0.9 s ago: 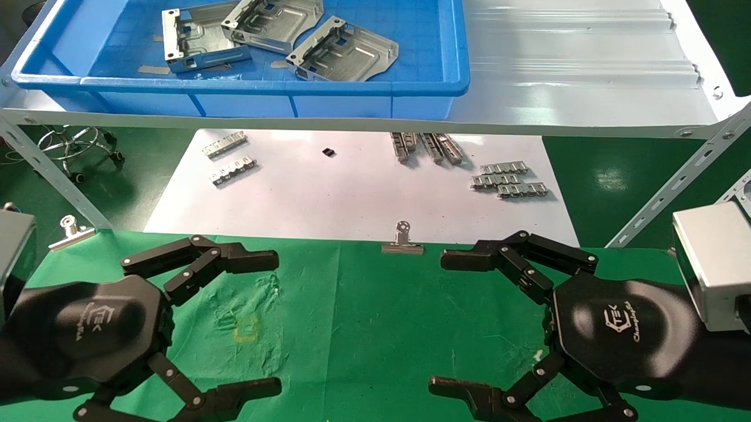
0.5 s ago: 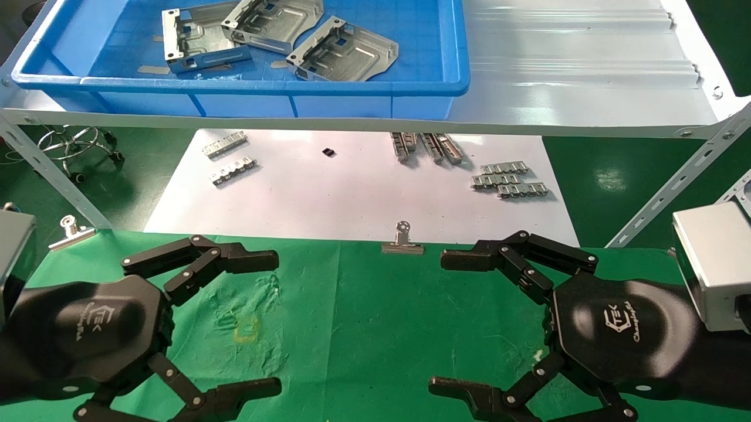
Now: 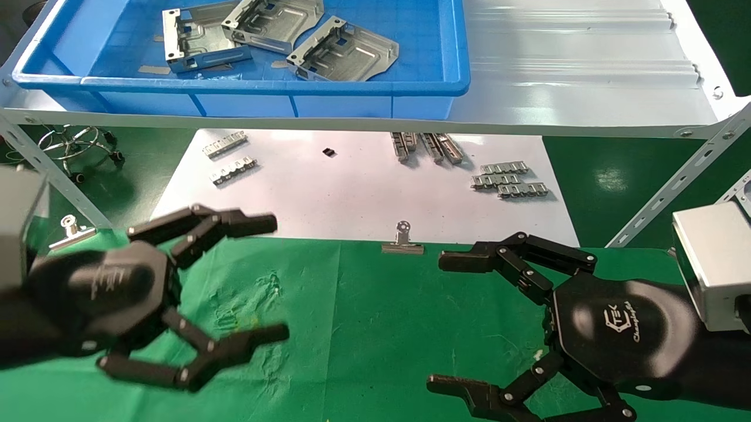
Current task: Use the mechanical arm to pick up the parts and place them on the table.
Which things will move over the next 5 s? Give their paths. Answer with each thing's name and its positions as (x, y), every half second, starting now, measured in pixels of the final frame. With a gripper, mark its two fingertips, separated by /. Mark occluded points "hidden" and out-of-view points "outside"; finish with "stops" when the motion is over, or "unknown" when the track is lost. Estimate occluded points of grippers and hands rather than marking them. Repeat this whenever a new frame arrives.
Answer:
stamped metal bracket: (210, 36) (210, 36) (210, 36) (210, 36) (208, 37) (199, 39) (196, 39) (214, 28) (227, 96) (230, 238) (231, 311)
stamped metal bracket: (273, 19) (273, 19) (273, 19) (273, 19) (274, 20) (276, 24) (277, 29) stops
robot's left gripper: (263, 313)/(255, 230) (264, 133)/(233, 86) (214, 40)/(171, 14) (182, 32)/(136, 17) (186, 42)/(143, 31) (181, 40)/(152, 33) (168, 23)/(157, 20) outside (222, 56)/(218, 47) (237, 247)/(237, 237) (238, 330)/(239, 321)
robot's right gripper: (399, 389)/(407, 271) (391, 374)/(398, 281) (382, 345)/(386, 302) (382, 328)/(382, 317) stops

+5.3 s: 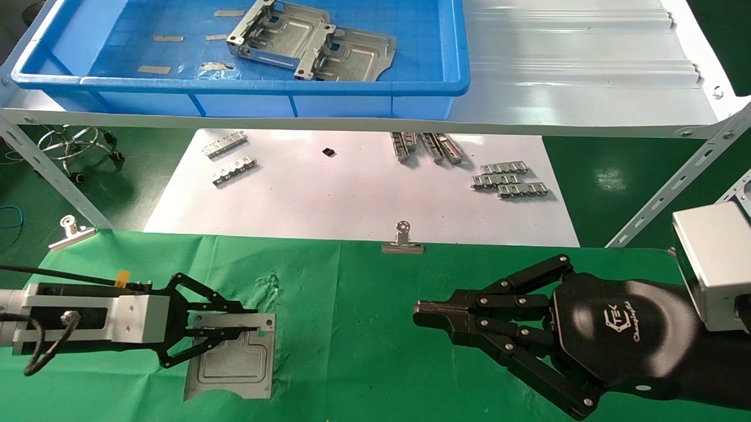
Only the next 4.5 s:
stamped metal bracket: (231, 355) (237, 349) (242, 343) stops
robot's left gripper: (242, 332)/(243, 324) (248, 325)/(249, 317) (250, 311)/(251, 296) (254, 307)/(252, 269) (258, 314)/(253, 254) (258, 327)/(253, 254) (255, 365)/(255, 273) (251, 407)/(257, 297) (251, 400)/(257, 293) (252, 398)/(257, 292)
robot's right gripper: (382, 326)/(382, 320) (382, 326)/(382, 320) (382, 326)/(382, 320) (382, 326)/(382, 319) (382, 338)/(384, 308) (387, 365)/(394, 287) (397, 387)/(405, 273) stops

